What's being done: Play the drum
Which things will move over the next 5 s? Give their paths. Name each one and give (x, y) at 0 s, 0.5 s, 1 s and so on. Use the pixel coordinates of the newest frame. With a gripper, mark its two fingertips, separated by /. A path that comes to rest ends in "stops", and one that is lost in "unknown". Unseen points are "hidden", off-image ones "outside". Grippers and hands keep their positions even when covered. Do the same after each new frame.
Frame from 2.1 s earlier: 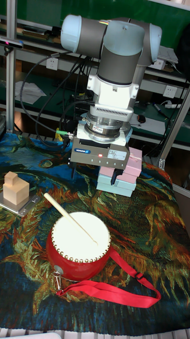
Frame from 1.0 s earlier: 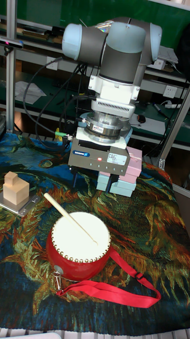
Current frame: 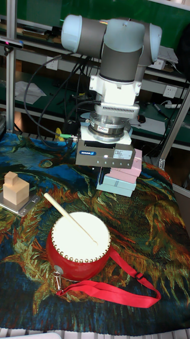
robot gripper: (98, 184)/(101, 184) (93, 184)/(95, 184) (86, 188)/(89, 187) (86, 187)/(88, 186) (84, 185)/(87, 184) (83, 184)/(86, 183) (83, 182)/(85, 182) (84, 182)/(87, 181) (85, 181)/(88, 180) (86, 180)/(89, 179) (84, 181)/(87, 181)

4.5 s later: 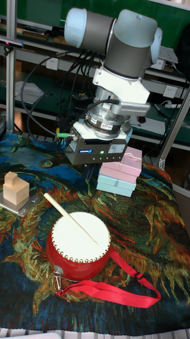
robot gripper: (86, 180)/(89, 179) (84, 181)/(87, 181) (82, 182)/(86, 182) (79, 183)/(82, 183) (67, 182)/(70, 181) (55, 181)/(59, 180) (51, 186)/(60, 183) (47, 191)/(61, 187) (47, 195)/(63, 190) (48, 198)/(64, 193) (48, 199)/(63, 194)

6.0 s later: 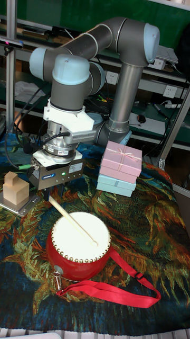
robot gripper: (47, 201)/(61, 196) (44, 198)/(61, 191) (42, 196)/(62, 188) (43, 199)/(62, 191) (43, 202)/(63, 194) (43, 204)/(63, 197) (42, 206)/(62, 198) (43, 208)/(62, 201) (43, 211)/(61, 204) (47, 213)/(62, 207) (52, 214)/(62, 210)

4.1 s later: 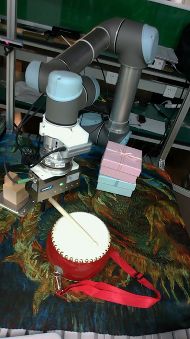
wooden drumstick: (70, 219) (71, 220) (72, 221) (73, 222) (72, 223) (71, 218) (70, 210) (70, 206) (71, 202) (71, 203) (70, 211)
robot gripper: (43, 212)/(61, 204) (48, 213)/(62, 207) (53, 214)/(62, 210) (56, 215)/(63, 213) (57, 216)/(63, 214) (56, 210)/(62, 207) (55, 201)/(61, 199) (55, 196)/(62, 194) (56, 192)/(63, 190) (57, 194)/(63, 192) (56, 204)/(63, 202)

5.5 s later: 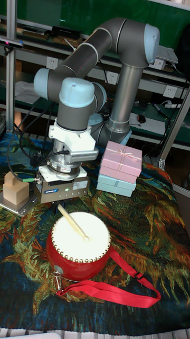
wooden drumstick: (70, 220) (70, 214) (70, 209) (70, 206) (71, 213) (72, 220) (74, 224) (74, 224) (73, 224) (71, 223) (71, 223)
robot gripper: (56, 214)/(62, 212) (55, 207)/(62, 206) (55, 201)/(62, 200) (55, 198)/(62, 196) (57, 204)/(63, 202) (59, 210)/(65, 209) (60, 215)/(66, 213) (60, 216)/(66, 214) (59, 217)/(67, 215) (56, 217)/(68, 213) (54, 215)/(70, 211)

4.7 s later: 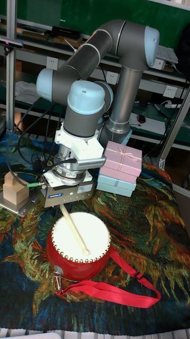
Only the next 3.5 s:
robot gripper: (55, 217)/(69, 213) (53, 213)/(70, 209) (51, 210)/(71, 205) (51, 204)/(72, 201) (54, 197)/(71, 197) (58, 191)/(71, 193) (64, 187)/(73, 189) (71, 184)/(75, 185)

